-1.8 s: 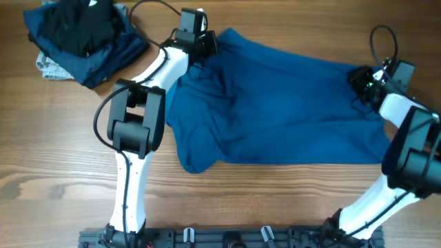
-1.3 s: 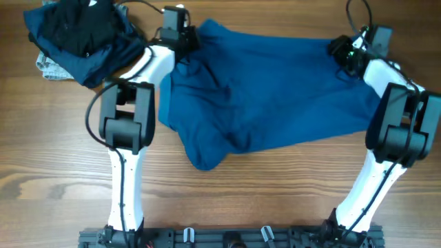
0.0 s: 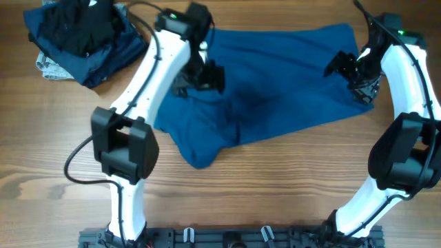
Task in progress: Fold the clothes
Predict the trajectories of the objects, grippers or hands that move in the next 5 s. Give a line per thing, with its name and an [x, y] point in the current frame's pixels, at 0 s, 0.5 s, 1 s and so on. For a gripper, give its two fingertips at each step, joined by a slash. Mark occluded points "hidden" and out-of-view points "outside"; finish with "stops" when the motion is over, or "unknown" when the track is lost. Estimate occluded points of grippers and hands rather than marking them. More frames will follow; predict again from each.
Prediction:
blue shirt: [249, 85] [249, 85] [249, 85] [249, 85] [248, 85] [248, 85] [248, 85] [247, 84] [250, 84] [252, 85] [257, 90]
robot's left gripper: [189, 96]/[220, 93] [193, 123]/[223, 123] [182, 128]/[207, 124] [199, 132]/[208, 130] [199, 129]/[199, 129] [198, 129]/[198, 129] [196, 126]/[196, 126] [193, 122]/[193, 122] [188, 123]/[188, 123] [199, 151]/[199, 151] [196, 157]/[196, 157]
robot's right gripper: [325, 77]/[351, 98] [326, 72]/[349, 95] [322, 81]/[345, 103] [322, 79]/[345, 100] [333, 67]/[351, 88] [337, 76]/[348, 93] [339, 85]/[343, 91] [352, 93]/[352, 93] [366, 102]/[366, 103] [385, 112]/[386, 113] [389, 110]/[392, 114]

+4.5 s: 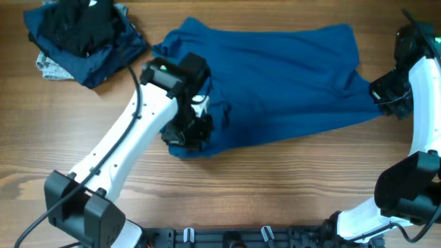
blue shirt: [252, 85] [257, 90] [255, 94] stops
robot's left gripper: [199, 151]/[199, 151] [196, 157]/[196, 157] [188, 155]/[212, 157] [181, 162]/[214, 165] [185, 162]/[217, 164] [194, 168]/[207, 169] [194, 168]/[195, 168] [193, 158]/[193, 158] [190, 160]/[191, 160] [183, 148]/[183, 148] [182, 149]/[182, 149]
robot's right gripper: [385, 112]/[386, 113] [389, 110]/[392, 114] [358, 118]/[376, 137] [346, 123]/[365, 145] [343, 127]/[361, 150] [343, 127]/[362, 149] [344, 127]/[359, 150] [342, 131]/[355, 151] [347, 143]/[352, 151] [364, 151]/[372, 162] [344, 146]/[353, 161]

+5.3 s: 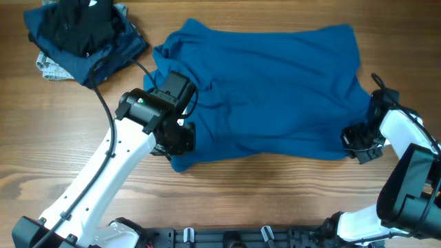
robot's left gripper: [182, 149]/[182, 149] [181, 142]/[181, 142] [185, 107]/[185, 107] [183, 98]/[184, 98] [148, 92]/[183, 88] [182, 118]/[204, 117] [186, 129]/[206, 127] [187, 127]/[207, 125] [188, 126]/[205, 126] [186, 123]/[193, 122] [189, 130]/[189, 130]
robot's right gripper: [347, 153]/[349, 155] [369, 154]/[370, 154] [370, 133]/[370, 133] [370, 108]/[372, 112] [358, 104]/[382, 129] [364, 107]/[390, 131] [360, 115]/[375, 129] [364, 120]/[378, 133] [371, 126]/[374, 128] [380, 128]/[381, 129] [380, 129]/[381, 129]

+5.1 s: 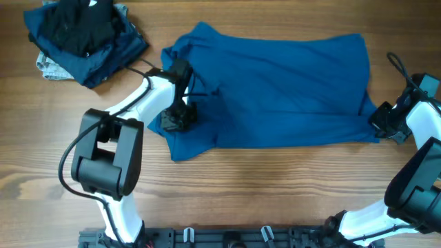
robot's left gripper: [185, 130]/[185, 130] [160, 127]/[161, 127] [146, 131]/[146, 131] [130, 116]/[132, 115] [130, 117]/[134, 115] [129, 118]/[134, 116] [129, 119]/[134, 116] [130, 116]/[134, 114] [158, 96]/[159, 96] [191, 97]/[191, 97] [193, 99]/[195, 98]
robot's right gripper: [380, 129]/[381, 129] [381, 128]/[382, 128] [384, 119]/[394, 127] [368, 88]/[395, 106] [371, 90]/[371, 90] [364, 100]/[365, 100] [369, 99]/[369, 99] [384, 111]/[384, 112] [379, 68]/[381, 69] [383, 95]/[383, 96] [376, 100]/[376, 100]

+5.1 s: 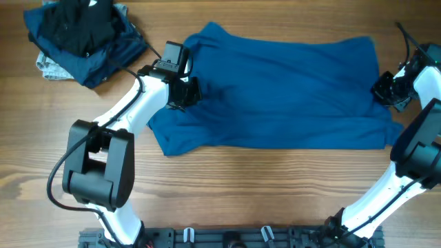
blue shirt: [267, 94] [271, 94] [275, 94] [278, 94] [278, 94] [278, 94] [269, 94] [258, 93] stops
robot's left gripper: [193, 99]/[195, 98] [193, 99]/[195, 99] [180, 97]/[180, 97] [205, 84]/[207, 84] [187, 86]/[189, 85] [173, 83]/[175, 82] [163, 84]/[165, 84] [141, 90]/[141, 90] [132, 90]/[132, 90] [160, 84]/[162, 83] [163, 80]/[167, 78]
robot's right gripper: [375, 98]/[376, 98] [376, 97]/[376, 98] [392, 101]/[392, 101] [389, 93]/[389, 93] [378, 91]/[378, 91] [377, 93]/[377, 93] [376, 93]/[376, 93] [376, 89]/[378, 90] [361, 96]/[361, 96] [356, 97]/[356, 97] [372, 94]/[373, 95]

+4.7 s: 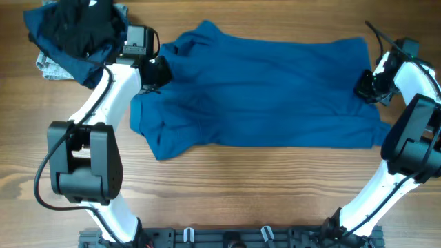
robot's left gripper: [161, 79]/[164, 78] [164, 80]/[167, 79] [164, 80]/[167, 78] [164, 79]/[167, 78] [164, 80]/[167, 78] [162, 64]/[176, 58] [161, 43]/[184, 24] [159, 58]/[175, 35] [164, 53]/[169, 45] [171, 46]/[174, 42] [172, 45]/[188, 29]
robot's right gripper: [360, 95]/[361, 95] [377, 98]/[378, 99] [373, 96]/[373, 96] [369, 95]/[369, 95] [382, 101]/[383, 101] [383, 64]/[396, 73] [354, 30]/[377, 45] [344, 35]/[363, 52] [347, 29]/[366, 44] [342, 29]/[360, 44] [363, 32]/[380, 49]

